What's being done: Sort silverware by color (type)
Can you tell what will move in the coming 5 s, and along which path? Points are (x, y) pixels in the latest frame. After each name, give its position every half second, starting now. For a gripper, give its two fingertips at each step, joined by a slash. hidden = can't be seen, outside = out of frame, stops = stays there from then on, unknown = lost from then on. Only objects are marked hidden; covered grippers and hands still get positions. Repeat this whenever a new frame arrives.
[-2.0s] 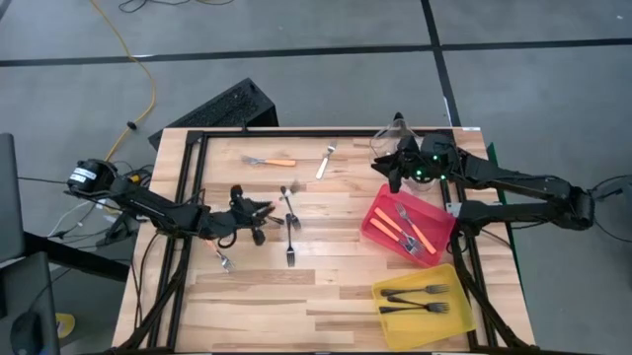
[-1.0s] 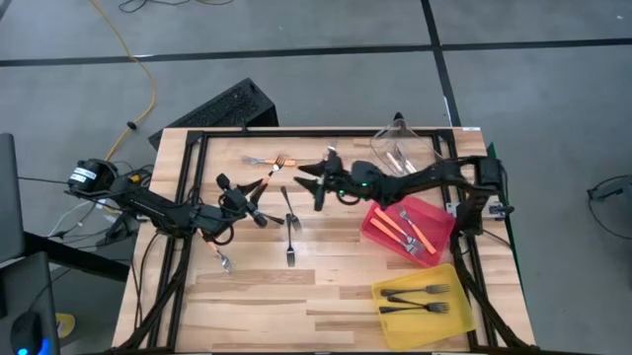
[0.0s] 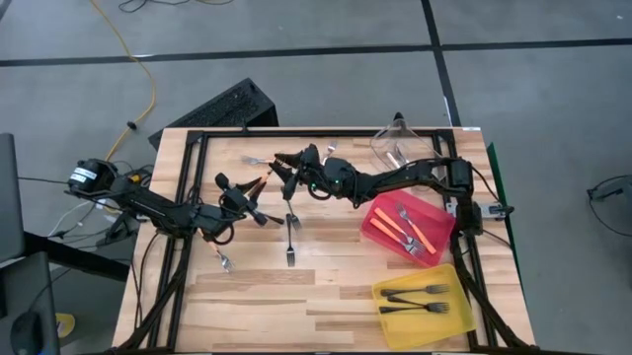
orange-handled fork: (265, 178) (267, 177) (269, 177) (287, 164) hidden (403, 192) (411, 217) (414, 226) (414, 225) (413, 223) (411, 221)
robot's left gripper: (263, 180)/(265, 182) (265, 182)/(267, 184) (265, 181)/(273, 192) (260, 177)/(271, 189) (262, 183)/(272, 195) stops
robot's right gripper: (270, 163)/(276, 155) (271, 164)/(271, 164) (272, 162)/(273, 162) (298, 148)/(298, 147) (368, 147)/(368, 147) (385, 180)/(385, 180) (391, 220)/(391, 220) (396, 222)/(396, 221) (395, 216)/(395, 216) (395, 213)/(396, 211) (392, 210)/(393, 208)

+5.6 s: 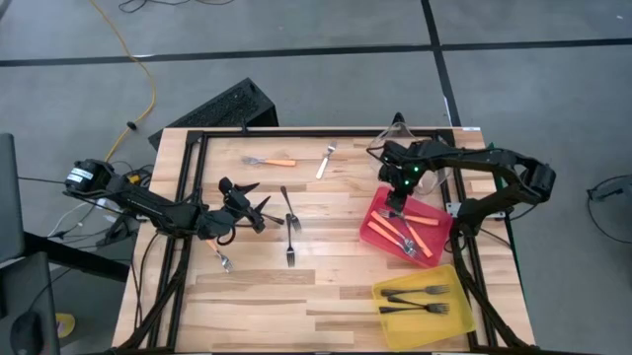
black fork: (262, 214) (262, 214) (262, 214) (262, 214) (262, 214) (262, 214) (262, 214) (265, 208) (271, 198) (275, 190) (275, 183)
robot's left gripper: (260, 185)/(270, 196) (264, 187)/(273, 199) (274, 180)/(280, 194) (272, 187)/(274, 202) (265, 195)/(266, 209) (263, 199)/(264, 213) (260, 206)/(260, 216) (262, 211)/(262, 211) (271, 202)/(271, 202) (276, 181)/(276, 181) (277, 173)/(277, 173)
robot's right gripper: (389, 207)/(391, 202) (380, 192)/(383, 187) (362, 186)/(361, 179) (361, 221)/(357, 212) (362, 230)/(359, 221) (362, 229)/(359, 220) (362, 229)/(359, 220) (362, 228)/(359, 219) (361, 221)/(359, 212) (331, 204)/(333, 195) (300, 185)/(304, 177)

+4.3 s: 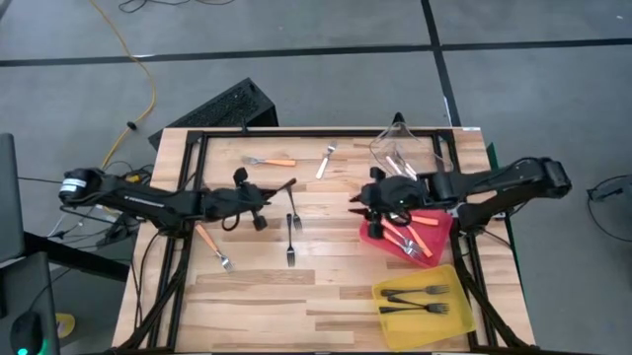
black fork: (275, 192) (275, 185) (275, 178) (275, 172) (280, 172) (287, 172) (289, 172) (289, 172) (296, 168) (317, 164) (359, 190)
robot's left gripper: (276, 192)/(276, 192) (276, 174)/(276, 174) (276, 172)/(276, 172) (277, 171)/(277, 171) (282, 168)/(282, 168) (294, 169)/(294, 169) (294, 168)/(294, 168) (295, 169)/(295, 169) (290, 168)/(297, 175) (281, 179)/(290, 189) (261, 181)/(271, 191)
robot's right gripper: (349, 212)/(349, 203) (312, 190)/(315, 183) (290, 178)/(297, 165) (288, 169)/(295, 156) (288, 168)/(295, 154) (288, 169)/(296, 155) (292, 164)/(294, 159) (293, 162)/(293, 162) (294, 163)/(294, 163) (307, 161)/(307, 160) (352, 183)/(352, 182)

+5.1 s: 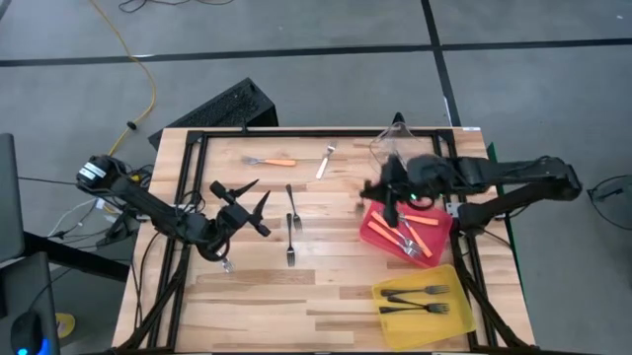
black fork: (368, 196) (399, 270) (402, 278) (406, 285) (409, 293) (411, 293) (413, 294) stops
robot's left gripper: (260, 181)/(270, 191) (263, 183)/(272, 193) (263, 184)/(273, 195) (265, 188)/(273, 200) (258, 191)/(264, 204) (258, 192)/(264, 204) stops
robot's right gripper: (360, 196)/(360, 195) (393, 266)/(393, 266) (408, 288)/(408, 287) (423, 302)/(423, 301) (418, 302)/(417, 302) (414, 297)/(414, 297) (417, 298)/(417, 298) (413, 301)/(413, 300) (413, 302)/(413, 299) (412, 301)/(411, 298) (412, 297)/(411, 293)

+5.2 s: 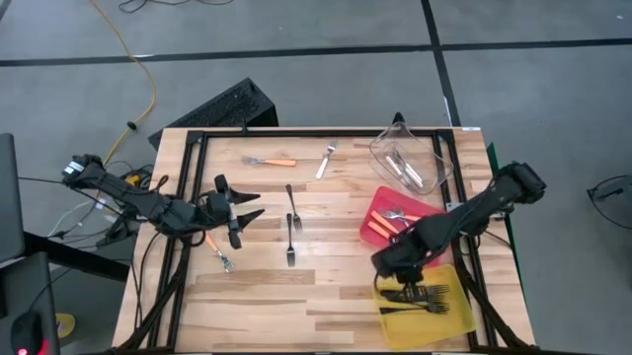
robot's left gripper: (261, 195)/(264, 208) (265, 189)/(269, 200) (264, 181)/(269, 192) (260, 175)/(266, 184) (256, 163)/(261, 172) (275, 192)/(277, 203) (293, 230)/(288, 242) (301, 244)/(294, 255) (299, 248)/(291, 257) (287, 252)/(282, 260) (284, 252)/(279, 259)
robot's right gripper: (402, 282)/(401, 279) (368, 244)/(367, 240) (352, 211)/(350, 202) (351, 198)/(350, 180) (348, 192)/(348, 173) (351, 194)/(352, 176) (352, 194)/(353, 177) (352, 195)/(354, 177) (355, 198)/(356, 181) (355, 200)/(356, 183) (355, 207)/(356, 190)

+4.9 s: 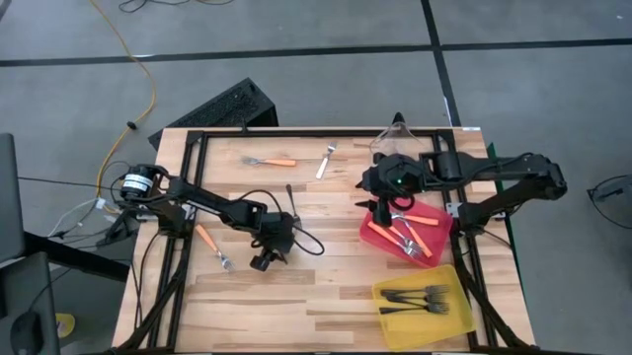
black fork: (278, 242) (276, 240) (283, 242) (285, 239) (273, 229) (273, 228) (273, 228) (275, 229) stops
robot's left gripper: (284, 251)/(279, 260) (282, 253)/(282, 253) (293, 251)/(293, 251) (295, 240)/(295, 240) (273, 232)/(273, 232) (273, 233)/(273, 233) (272, 236)/(272, 236) (281, 239)/(281, 239) (281, 238)/(281, 238) (284, 230)/(284, 232) (288, 221)/(287, 237)
robot's right gripper: (355, 206)/(356, 188) (355, 208)/(356, 191) (355, 210)/(356, 192) (351, 223)/(350, 204) (306, 237)/(303, 217) (283, 238)/(281, 217) (277, 238)/(275, 217) (277, 238)/(275, 217) (277, 235)/(276, 223) (277, 228)/(277, 227) (279, 227)/(279, 226)

